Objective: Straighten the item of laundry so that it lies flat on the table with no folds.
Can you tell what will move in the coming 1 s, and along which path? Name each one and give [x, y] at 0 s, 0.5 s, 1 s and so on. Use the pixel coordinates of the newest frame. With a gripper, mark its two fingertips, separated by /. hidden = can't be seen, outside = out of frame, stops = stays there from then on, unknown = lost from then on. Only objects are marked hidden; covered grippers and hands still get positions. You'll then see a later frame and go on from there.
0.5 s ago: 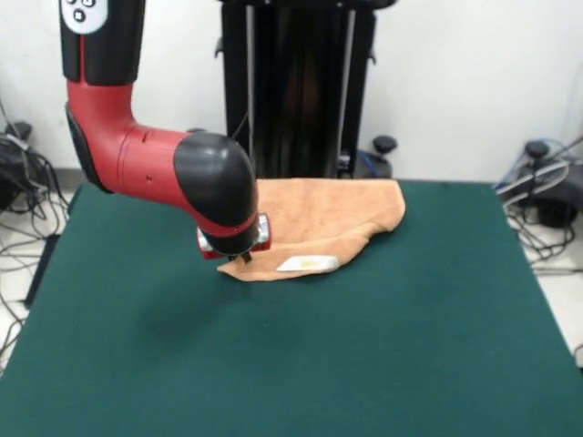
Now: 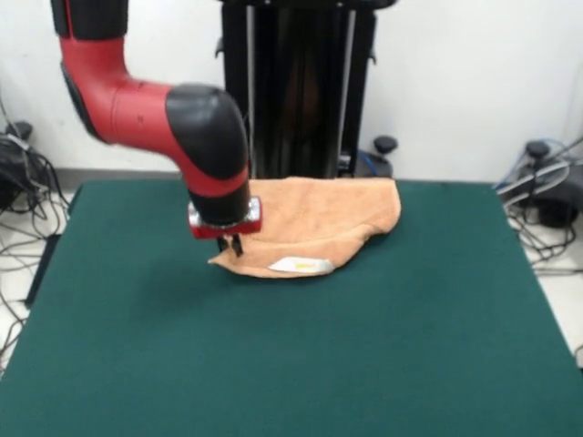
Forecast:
orange towel: [304, 224] [303, 221] [290, 236]
gripper: [234, 253]/[233, 253] [228, 233]/[227, 233] [204, 258]/[203, 258]

